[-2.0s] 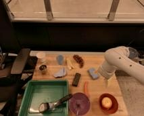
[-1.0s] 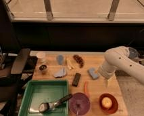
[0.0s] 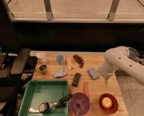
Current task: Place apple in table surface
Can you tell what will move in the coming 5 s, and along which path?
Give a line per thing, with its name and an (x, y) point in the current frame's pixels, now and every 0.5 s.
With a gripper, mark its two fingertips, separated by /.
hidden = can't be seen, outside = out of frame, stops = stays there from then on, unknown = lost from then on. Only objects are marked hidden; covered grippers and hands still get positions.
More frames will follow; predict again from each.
robot's right gripper: (106, 88)/(93, 75) (106, 89)/(91, 78) (112, 96)/(97, 85) (115, 102)/(100, 90) (117, 106)/(102, 92) (119, 109)/(104, 95) (119, 111)/(105, 97) (120, 110)/(105, 96) (119, 109)/(104, 95) (116, 110)/(100, 97) (115, 110)/(101, 98)

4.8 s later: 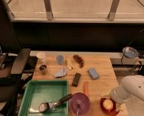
yellow apple: (108, 104) (108, 104) (108, 104) (108, 104) (108, 104) (108, 104) (109, 101) (111, 92) (107, 84) (104, 81) (102, 84)
robot's right gripper: (116, 111)/(101, 98) (113, 108)/(104, 101) (114, 109)/(104, 101) (115, 110)/(103, 100) (115, 110)/(103, 100) (113, 112)/(101, 102) (108, 108)/(105, 105) (111, 93)/(110, 92) (107, 79)/(106, 78) (103, 83)/(102, 83) (102, 89)/(97, 85)

